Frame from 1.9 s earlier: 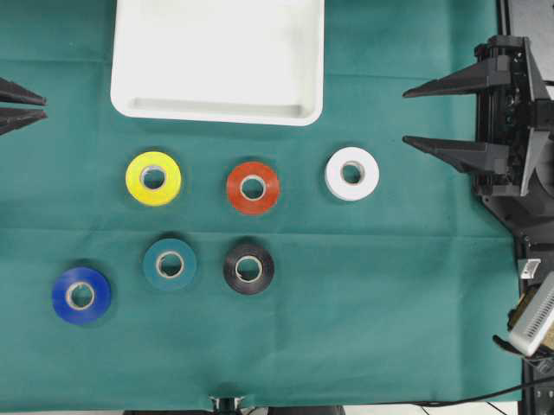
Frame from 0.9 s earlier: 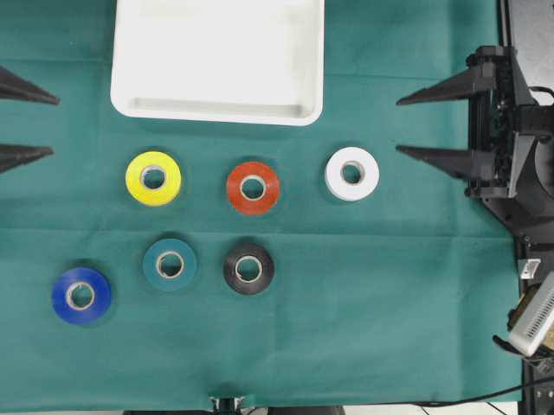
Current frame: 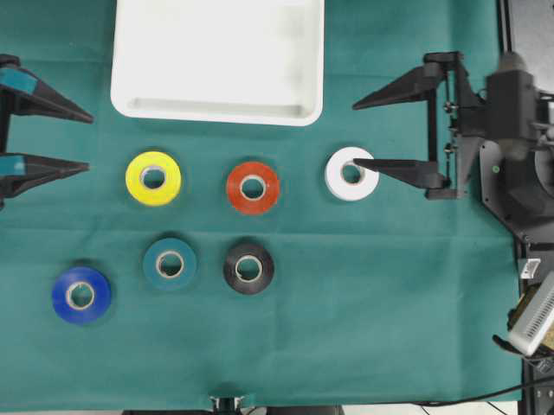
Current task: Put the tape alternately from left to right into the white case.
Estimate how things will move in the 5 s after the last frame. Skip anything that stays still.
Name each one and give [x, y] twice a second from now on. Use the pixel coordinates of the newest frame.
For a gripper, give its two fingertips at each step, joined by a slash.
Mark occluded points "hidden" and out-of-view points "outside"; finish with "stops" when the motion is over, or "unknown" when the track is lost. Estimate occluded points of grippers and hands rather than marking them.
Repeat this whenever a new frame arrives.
robot's left gripper: [91, 115]/[85, 173] [119, 134]/[118, 186] [126, 139]/[126, 190] [126, 138]/[126, 189] [126, 138]/[126, 189] [126, 138]/[126, 189] [126, 138]/[126, 189] [126, 138]/[126, 189] [123, 135]/[124, 185] stops
robot's right gripper: [360, 159]/[359, 111] [326, 168]/[327, 123] [306, 173]/[307, 130] [305, 173]/[306, 130] [287, 203]/[285, 160] [272, 250]/[265, 207] [261, 257]/[254, 216] [250, 271]/[243, 231] [245, 269]/[240, 231] [243, 261]/[239, 223] [238, 252]/[236, 233]

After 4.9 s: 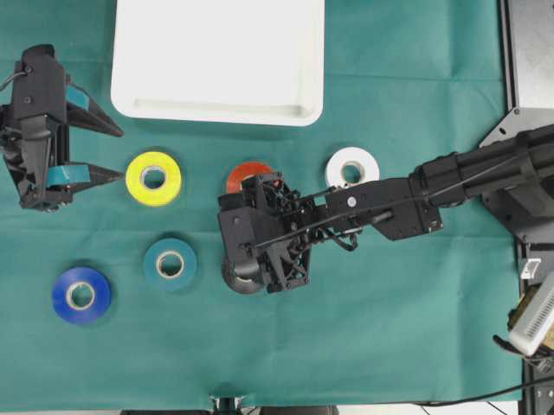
black tape roll: [246, 269] [241, 253] [238, 251] [229, 191] [225, 101] [222, 34] [222, 19] [216, 14] [200, 12] [196, 15] [195, 16]
robot's right gripper: [239, 258]/[236, 227] [235, 242]/[235, 236] [234, 237]/[234, 231] [226, 184]/[226, 177] [225, 76]/[227, 70] [222, 19]/[224, 14] outside [219, 8]/outside [223, 16]/outside [240, 51]/[256, 13] [246, 126]/[253, 83]

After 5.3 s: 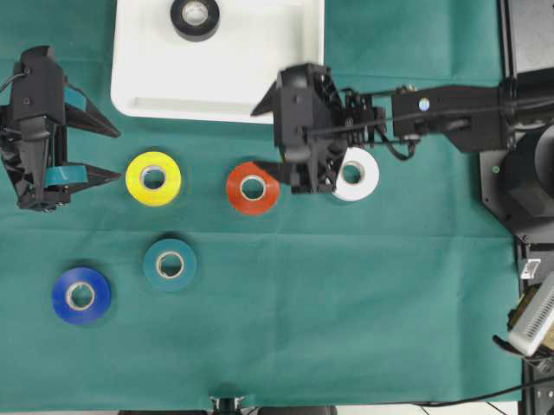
yellow tape roll: [153, 178] [153, 178] [153, 178] [153, 178] [153, 178] [153, 178] [153, 178] [156, 177] [160, 164] [157, 116] [155, 75]
robot's left gripper: [118, 132]/[120, 181] [119, 141]/[119, 191] [120, 174]/[115, 222] [131, 176]/[127, 224] [151, 178]/[149, 224] [156, 175]/[155, 220] [159, 183]/[159, 209] [159, 188]/[159, 204] [161, 183]/[161, 199] [162, 133]/[162, 150] [156, 85]/[158, 101]

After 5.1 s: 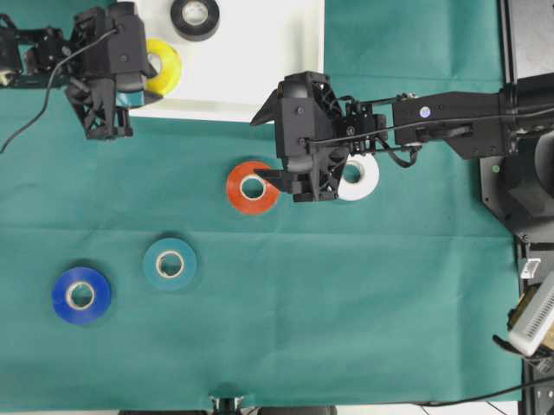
yellow tape roll: [154, 67] [161, 67] [165, 75] [167, 79] stops
robot's left gripper: [159, 81]/[160, 97] [165, 79]/[166, 95] [164, 63]/[167, 111] [163, 74]/[164, 122] [155, 104]/[150, 154] [147, 125]/[143, 174] [147, 127]/[142, 175] stops
robot's right gripper: [256, 171]/[257, 127] [256, 172]/[257, 127] [256, 172]/[257, 127] [256, 172]/[257, 127] [256, 172]/[257, 127] [256, 172]/[257, 127] [288, 190]/[286, 146] [334, 206]/[332, 163] [351, 210]/[351, 167] [358, 210]/[359, 170] [354, 213]/[356, 174]

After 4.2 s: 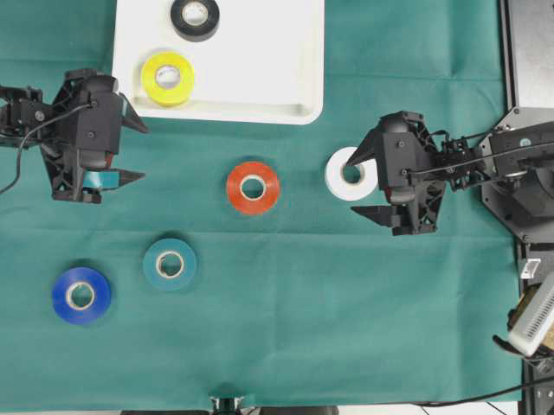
white tape roll: [351, 174] [351, 174] [351, 174] [350, 174] [346, 174] [336, 169] [320, 139] [293, 85] [285, 39] [279, 33] [276, 34]
robot's right gripper: [354, 210]/[354, 168] [358, 212]/[359, 172] [352, 214]/[354, 175] [347, 215]/[348, 178] [345, 200]/[345, 193] [338, 195]/[338, 189] [324, 168]/[324, 161] [287, 115]/[288, 108] [281, 64]/[283, 57] [287, 41]/[289, 34] [279, 62]/[296, 13]

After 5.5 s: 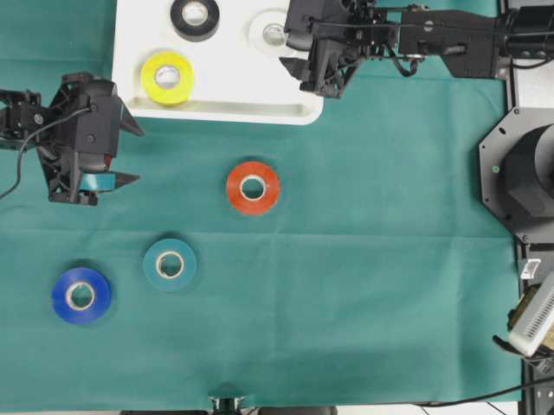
robot's left gripper: [142, 132]/[136, 179] [142, 131]/[136, 179] [142, 132]/[137, 179] [142, 134]/[136, 182] [141, 146]/[134, 193] [121, 192]/[107, 239] [104, 212]/[89, 259] [110, 217]/[96, 264] [98, 241]/[80, 287] [100, 251]/[83, 295] [98, 264]/[90, 286]
robot's right gripper: [279, 63]/[296, 14] [279, 108]/[289, 56] [283, 171]/[282, 117] [287, 202]/[280, 148] stops

